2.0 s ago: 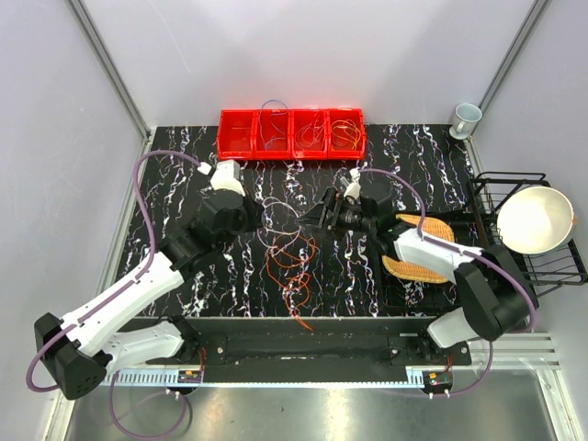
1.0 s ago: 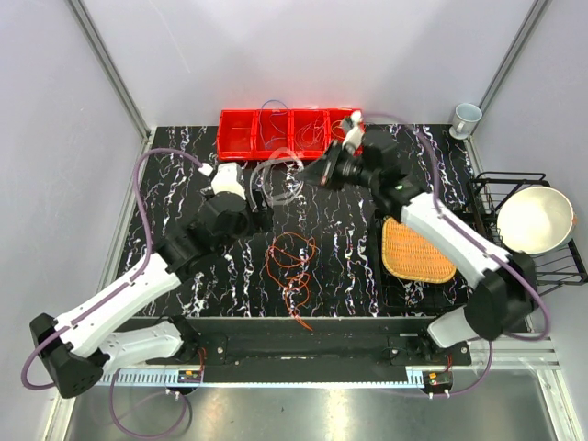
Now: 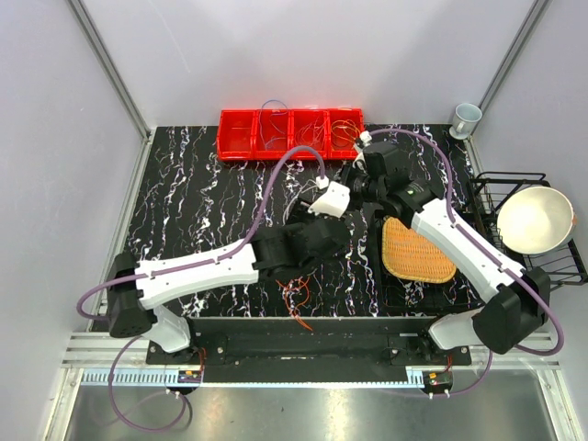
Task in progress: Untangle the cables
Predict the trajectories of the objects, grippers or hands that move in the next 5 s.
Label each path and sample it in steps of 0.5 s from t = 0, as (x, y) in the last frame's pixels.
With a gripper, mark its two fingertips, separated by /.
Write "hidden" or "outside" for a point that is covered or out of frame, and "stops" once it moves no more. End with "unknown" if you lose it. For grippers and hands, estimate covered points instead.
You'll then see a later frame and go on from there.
white cable: (305, 202) (303, 204) (303, 208) hidden hidden hidden (238, 135) (238, 138) (235, 136) stops
left gripper: (318, 213)/(293, 206) (320, 211)/(300, 206) (311, 211)/(305, 208) (290, 198)/(285, 195) (267, 179)/(263, 175) (242, 140)/(239, 137) (241, 135)/(238, 131) (252, 126)/(241, 99) (253, 124)/(237, 86) (276, 223)/(275, 193) (278, 245)/(277, 216)
right gripper: (331, 192)/(334, 186) (333, 196)/(336, 188) (333, 203)/(343, 183) (332, 210)/(349, 184) (329, 219)/(354, 187) (326, 233)/(350, 199) (324, 239)/(343, 205) (321, 240)/(337, 206) (320, 236)/(339, 202) (315, 262)/(332, 224) (304, 279)/(319, 242)

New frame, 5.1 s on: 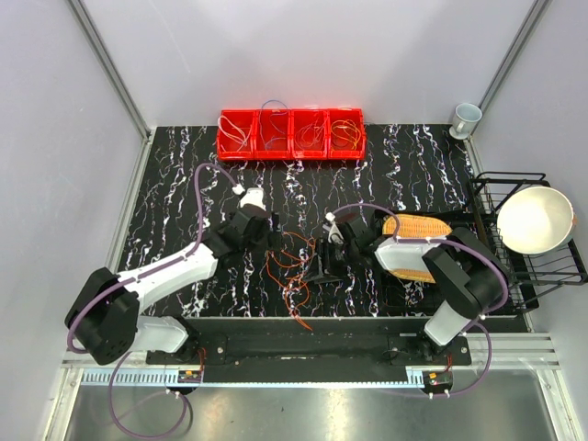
orange cable: (291, 274) (291, 274) (295, 250) (303, 220) (308, 231) (311, 233) (312, 236) (314, 235) (307, 242) (301, 259) (295, 265)
left gripper: (278, 246)/(277, 217) (277, 241)/(272, 210) (275, 242)/(269, 213) (276, 248)/(268, 219) (287, 246)/(282, 219) (302, 229)/(300, 210) (306, 222)/(306, 209) (309, 218)/(309, 209) (300, 225)/(298, 220) (300, 239)/(296, 234) (290, 243)/(287, 239)
right gripper: (302, 280)/(318, 243) (300, 279)/(315, 254) (301, 246)/(306, 240) (303, 197)/(307, 194) (308, 208)/(311, 204) (313, 210)/(317, 206) (314, 210)/(318, 207) (316, 212)/(320, 208) (320, 221)/(324, 217) (314, 236)/(318, 232) (314, 245)/(317, 241)

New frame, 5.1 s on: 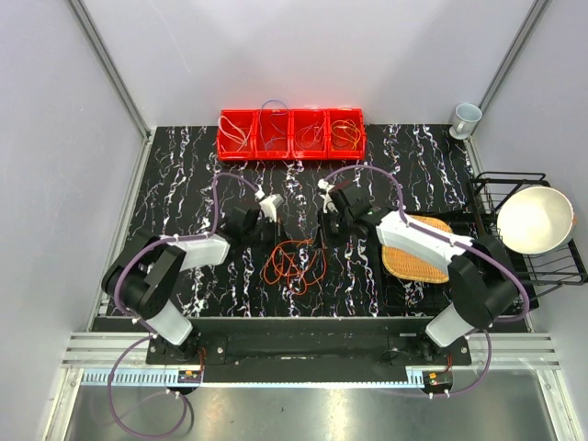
orange cable: (294, 266) (294, 256) (313, 244) (306, 255) (308, 260) (315, 264) stops
left gripper: (288, 243)/(286, 239) (288, 240)/(287, 235) (287, 243)/(285, 239) (293, 246)/(291, 242) (296, 246)/(294, 242) (300, 246)/(298, 242) stops
right gripper: (314, 246)/(317, 242) (324, 242)/(327, 236) (337, 227)/(340, 223) (325, 246)/(327, 241) (319, 246)/(321, 240) (314, 241)/(313, 230) (312, 247)/(317, 219) (318, 260)/(306, 234) (324, 270)/(301, 245) (324, 270)/(303, 243) (320, 262)/(303, 239)

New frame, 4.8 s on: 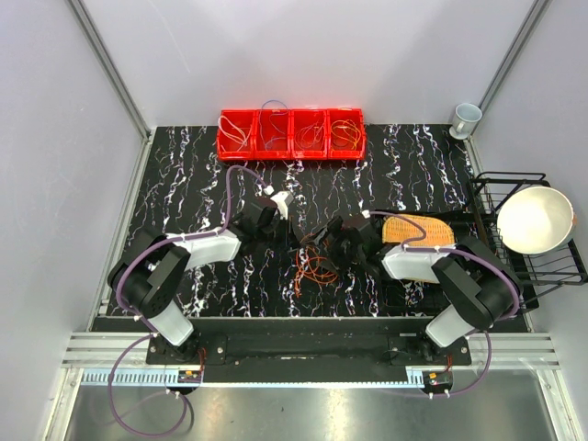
orange cable: (315, 264) (317, 263) (320, 263) (322, 264) (325, 259) (326, 250) (323, 243) (322, 244) (320, 243) (309, 237) (276, 209)
left gripper: (301, 248)/(300, 243) (301, 250)/(300, 245) (302, 251)/(300, 247) (303, 252)/(301, 247) (302, 251)/(304, 244) (300, 252)/(308, 241) (299, 255)/(314, 240) (301, 252)/(317, 236) (306, 244)/(314, 234) (299, 234)/(302, 228) (270, 205)/(269, 199)
right gripper: (323, 267)/(303, 242) (316, 255)/(303, 237) (310, 247)/(303, 235) (309, 246)/(306, 240) (311, 240)/(310, 236) (314, 231)/(313, 227) (314, 224)/(313, 220) (312, 227)/(311, 223) (311, 227)/(310, 223) (317, 236)/(306, 222) (335, 244)/(314, 228)

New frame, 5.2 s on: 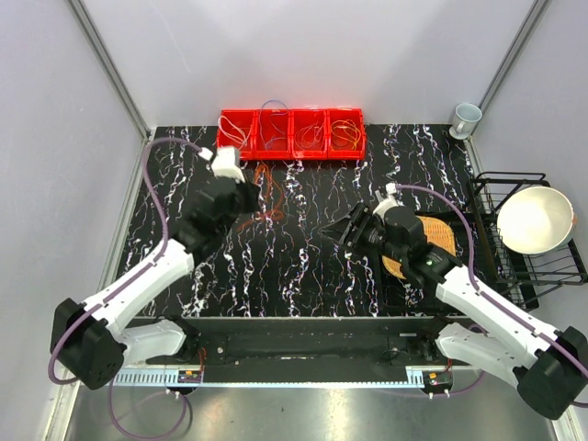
orange cable: (263, 198) (240, 141) (237, 121) (240, 133) (233, 126) (233, 124) (234, 136) stops
left gripper: (258, 194)/(257, 187) (238, 139)/(236, 133) (233, 115)/(232, 109) (230, 127)/(228, 122) (222, 120)/(220, 113) (222, 116)/(220, 110) (231, 130)/(228, 122) (236, 130)/(220, 108) (228, 138)/(205, 112) (211, 183)/(188, 157) (197, 220)/(171, 202)
right gripper: (342, 246)/(319, 231) (345, 261)/(323, 247) (335, 269)/(319, 258) (330, 270)/(310, 261) (328, 267)/(308, 257) (325, 267)/(304, 258) (324, 267)/(302, 256) (324, 267)/(302, 256) (329, 261)/(308, 251) (333, 255)/(311, 245) (336, 255)/(314, 244)

